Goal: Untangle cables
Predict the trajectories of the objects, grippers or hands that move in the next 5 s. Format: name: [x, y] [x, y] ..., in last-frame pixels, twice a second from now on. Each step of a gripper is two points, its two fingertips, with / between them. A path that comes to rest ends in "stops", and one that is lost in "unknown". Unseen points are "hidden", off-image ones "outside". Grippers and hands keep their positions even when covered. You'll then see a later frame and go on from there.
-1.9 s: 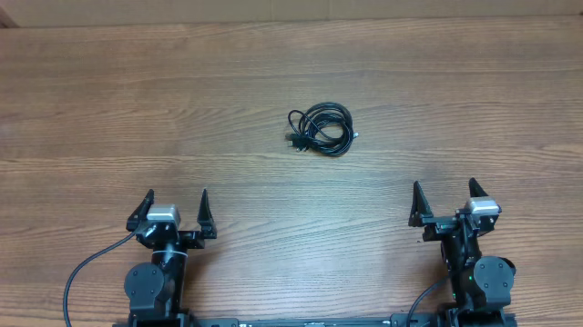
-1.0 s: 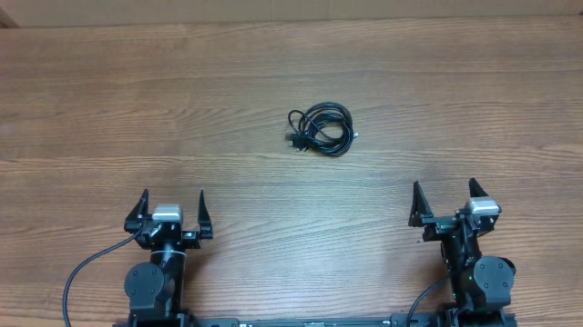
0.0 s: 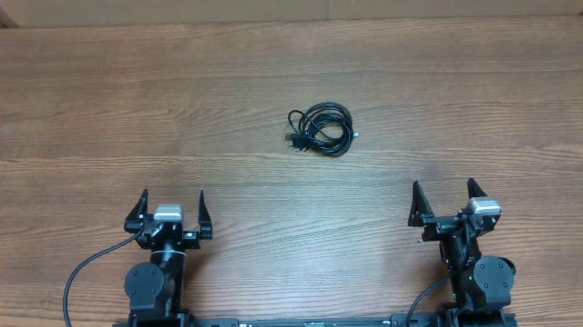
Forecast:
robot's left gripper: [149, 191]/[199, 192] [155, 192]/[205, 194] [150, 176]/[203, 180] [188, 134]/[235, 154] [195, 131]/[237, 128] [245, 89]/[294, 98] [246, 105]/[288, 116] [269, 119]/[308, 125] [262, 126]/[302, 125] [273, 123]/[309, 117] [290, 135]/[290, 135]
robot's right gripper: [419, 183]/[467, 180] [413, 185]/[460, 180] [419, 182]/[468, 173] [400, 179]/[443, 158] [406, 146]/[450, 136] [399, 118]/[441, 108] [400, 122]/[443, 114] [400, 124]/[444, 116] [403, 127]/[448, 120] [403, 128]/[448, 121] [407, 127]/[454, 122]

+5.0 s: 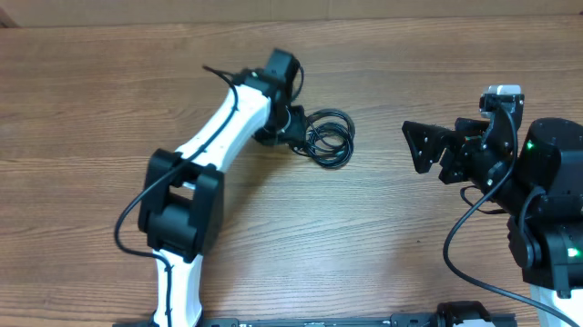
thin black cable: [325, 138] [276, 119] [285, 134] [284, 121] [239, 107] [261, 115] [261, 117] [260, 119] [265, 118] [308, 100] [261, 122]
black cable with silver plug: [326, 138] [286, 108] [285, 104] [282, 87] [249, 84] [268, 89] [266, 92] [264, 95] [259, 97] [230, 88] [155, 107]
black USB cable: [326, 139] [276, 120] [281, 130] [288, 110] [250, 102] [270, 106] [269, 109] [268, 113] [272, 113] [314, 92] [250, 115]
robot's left gripper: [291, 138]/[292, 138] [276, 61]/[276, 61] [271, 56]/[271, 56] outside outside outside outside outside outside outside outside
robot's right gripper: [407, 127]/[454, 122] [406, 125]/[451, 122] [389, 122]/[430, 118] [375, 119]/[412, 105] [304, 138]/[329, 105] [285, 138]/[306, 98] [275, 142]/[295, 103] [274, 114]/[301, 74] [278, 104]/[282, 99] [365, 68]/[365, 68] [506, 53]/[506, 53]

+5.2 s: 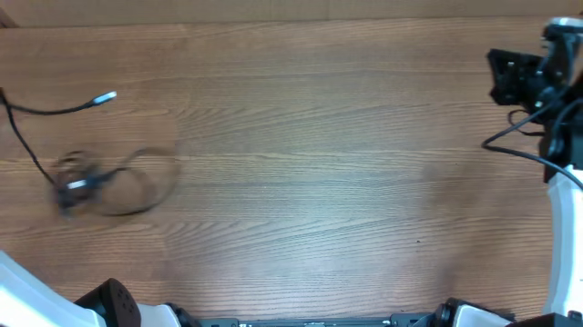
thin black cable: [123, 184] [123, 177] [210, 159] [232, 162] stops
black cable with silver plug: [59, 150] [175, 114] [301, 114] [310, 132] [305, 141] [310, 136] [314, 132] [319, 127] stops
black USB cable: [87, 183] [155, 154] [261, 139] [286, 150] stops
robot's left gripper: outside [176, 3]/[176, 3] [368, 25]/[368, 25] [365, 58]/[365, 58] [336, 84]/[382, 93] [270, 12]/[332, 18] [206, 10]/[279, 15] [207, 30]/[278, 35] [205, 39]/[276, 44] [202, 48]/[272, 53] [201, 51]/[271, 57]
robot's right gripper: [482, 53]/[482, 53] [411, 63]/[411, 63] [444, 63]/[444, 63] [478, 53]/[478, 53] [455, 54]/[513, 51] [429, 70]/[480, 67] [349, 114]/[390, 129] [312, 130]/[342, 155] [299, 145]/[327, 171] [316, 146]/[343, 172] [311, 149]/[337, 173]

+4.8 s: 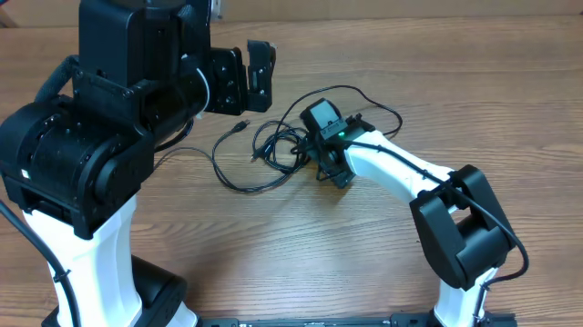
thin black cable: [232, 162] [232, 162] [232, 162] [230, 162] [230, 162] [241, 158] [297, 136] [353, 114] [364, 114] [380, 116] [378, 123]
black cable with silver plug: [319, 127] [319, 127] [318, 127] [316, 127] [315, 129] [314, 125] [307, 103] [301, 82] [344, 86] [343, 93] [344, 100]
black USB cable: [283, 148] [283, 148] [282, 148] [274, 146] [270, 148] [277, 141] [302, 107] [328, 73] [354, 64] [363, 66] [361, 75]
robot's left gripper: [202, 50]/[272, 56] [201, 55]/[270, 61] [197, 58]/[267, 65] [196, 60]/[266, 67] [196, 60]/[266, 67] [195, 60]/[265, 67] [195, 60]/[265, 67] [178, 46]/[248, 49] [251, 53]/[301, 71] [317, 58]/[336, 99] [334, 54]/[337, 102]
robot's right gripper: [311, 149]/[338, 173] [311, 148]/[335, 170] [321, 155]/[321, 155] [307, 141]/[325, 158] [293, 154]/[308, 166] [297, 167]/[297, 167] [297, 154]/[297, 154] [359, 77]/[360, 77] [382, 65]/[382, 65] [394, 63]/[394, 63] [395, 73]/[395, 73]

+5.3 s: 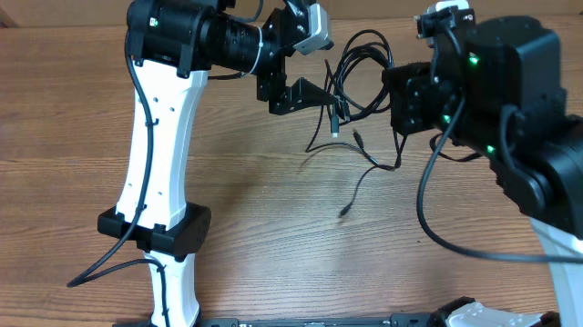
thin black cable: [376, 127] [374, 136] [370, 142] [371, 145] [390, 107] [401, 63] [417, 54] [496, 73] [479, 135] stops
black cable with silver plug: [344, 104] [340, 117] [338, 124] [336, 131] [314, 112] [272, 90] [236, 97] [344, 148] stops
black USB cable: [361, 80] [356, 94] [352, 102] [350, 111] [314, 90] [228, 71] [197, 90] [407, 152] [401, 163] stops
robot's left gripper: [332, 48]/[336, 98] [335, 48]/[338, 98] [340, 72]/[340, 74] [342, 82]/[342, 82] [284, 62]/[284, 63] [169, 38]/[169, 38] [29, 55]/[29, 55] [19, 65]/[19, 65] [32, 62]/[32, 62] [97, 50]/[97, 50] [99, 50]/[99, 50]
robot's right gripper: [390, 78]/[390, 78] [384, 92]/[384, 92] [371, 89]/[371, 89] [372, 89]/[372, 89] [458, 56]/[458, 56] [551, 33]/[551, 33] outside outside [371, 17]/[371, 17] [437, 5]/[493, 23] [413, 39]/[447, 69]

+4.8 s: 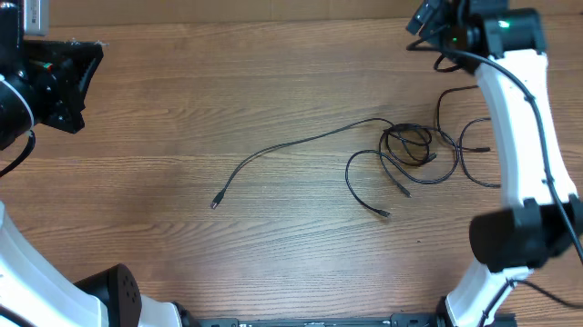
thin black cable: [480, 135] [480, 135] [480, 135] [480, 135] [480, 137] [460, 136] [466, 77] [442, 45] [508, 61] [519, 89] [519, 93]
robot's right gripper: [421, 25]/[462, 52] [413, 62]/[441, 90] [446, 78]/[470, 108] [437, 85]/[458, 113] [443, 108]/[448, 115] [430, 81]/[430, 81] outside outside outside outside outside

